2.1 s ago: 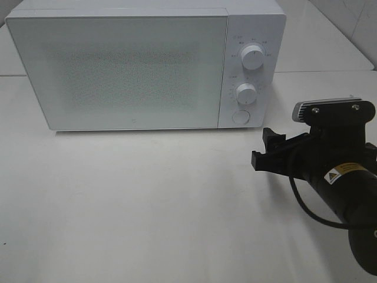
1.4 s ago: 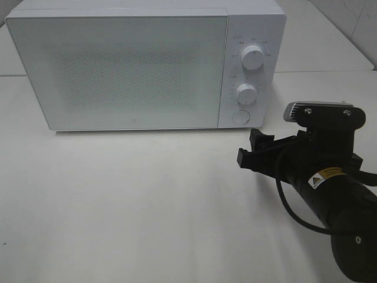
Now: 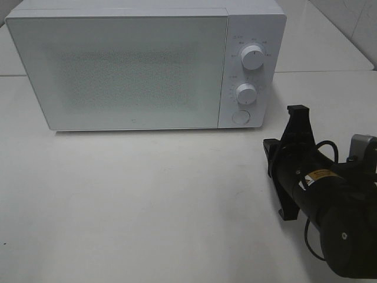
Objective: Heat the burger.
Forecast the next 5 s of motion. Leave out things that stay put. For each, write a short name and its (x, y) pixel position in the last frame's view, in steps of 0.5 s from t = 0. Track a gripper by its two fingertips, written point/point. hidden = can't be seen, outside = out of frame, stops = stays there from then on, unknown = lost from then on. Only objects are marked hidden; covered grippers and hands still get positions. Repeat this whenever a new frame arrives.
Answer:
white microwave door: (124, 72) (124, 72) (124, 72) (124, 72) (124, 72) (124, 72) (124, 72) (122, 77) (118, 88) (107, 104) (66, 136)
right gripper: (266, 142)/(269, 151) (257, 134)/(259, 142) (248, 126)/(250, 133) (238, 120)/(240, 126) (230, 116)/(232, 121) (239, 116)/(240, 121) stops

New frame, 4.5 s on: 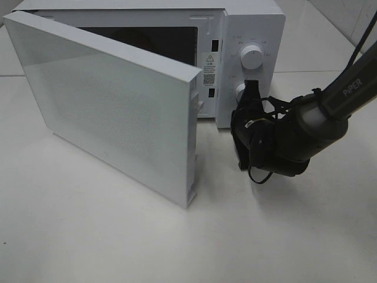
white microwave door: (107, 104) (66, 136) (58, 140) stops
right gripper: (237, 114)/(238, 119) (237, 114)/(239, 119) (237, 113)/(238, 120) (243, 126)/(245, 132) (256, 137)/(259, 144) (246, 154)/(249, 158) (202, 154)/(226, 186) (235, 154)/(249, 176) (269, 153)/(273, 167) (266, 127)/(268, 168) (270, 110)/(257, 159)

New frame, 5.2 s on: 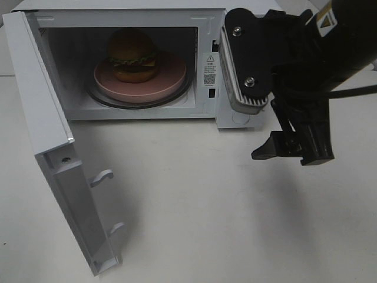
pink plate: (140, 77) (140, 77) (140, 77) (140, 77) (140, 77) (140, 77) (140, 77) (142, 77) (145, 75) (146, 76) (145, 83)
burger: (132, 55) (132, 55) (132, 55) (132, 55) (132, 55) (132, 55) (132, 55) (135, 55) (139, 55) (140, 56) (137, 62)
right gripper: (272, 104)/(252, 156) (220, 94)/(213, 139) (195, 91)/(192, 130) (171, 88)/(170, 122) (150, 85)/(152, 114) (148, 83)/(148, 110) (145, 82)/(144, 106) (144, 88)/(143, 104) (145, 90)/(144, 101) (147, 92)/(146, 101) (150, 100)/(149, 108)

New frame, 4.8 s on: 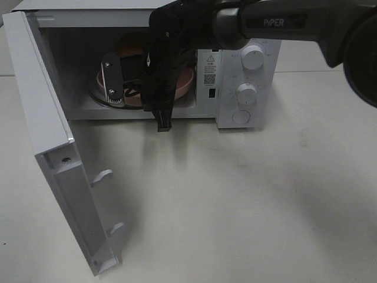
pink plate: (145, 80) (145, 88) (145, 93) (170, 104) (201, 118) (232, 131) (270, 141) (311, 151) (358, 138) (376, 130) hidden
burger: (138, 59) (136, 67) (134, 68) (158, 75) (188, 83) (218, 92) (254, 99) (292, 106) (333, 98) hidden hidden
right gripper: (147, 97)/(147, 106) (154, 104)/(153, 113) (164, 110)/(163, 119) (192, 129)/(193, 138) (225, 150)/(228, 161) (258, 172)/(263, 184) (298, 187)/(303, 200) (339, 200)/(345, 214) (366, 190)/(371, 205) outside outside

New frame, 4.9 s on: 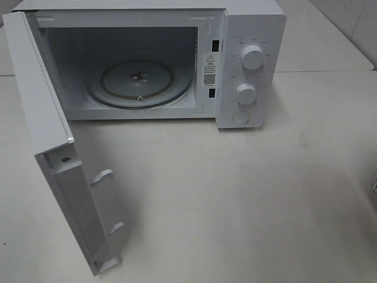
right gripper: outside outside outside outside outside (376, 177)/(366, 208) (340, 169)/(337, 200) (330, 144)/(317, 180) outside outside outside

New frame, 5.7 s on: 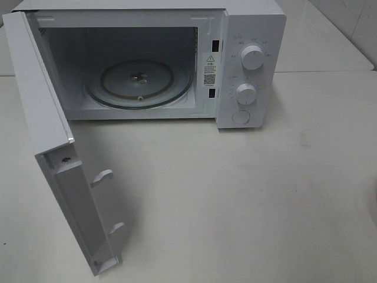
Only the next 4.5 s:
white microwave door: (58, 140) (58, 140) (58, 140) (58, 140) (58, 140) (58, 140) (58, 140) (62, 138) (87, 121) (106, 106)
left gripper: outside outside outside outside outside outside outside (23, 106)/(29, 149) (47, 92)/(52, 128) (57, 81)/(63, 114)

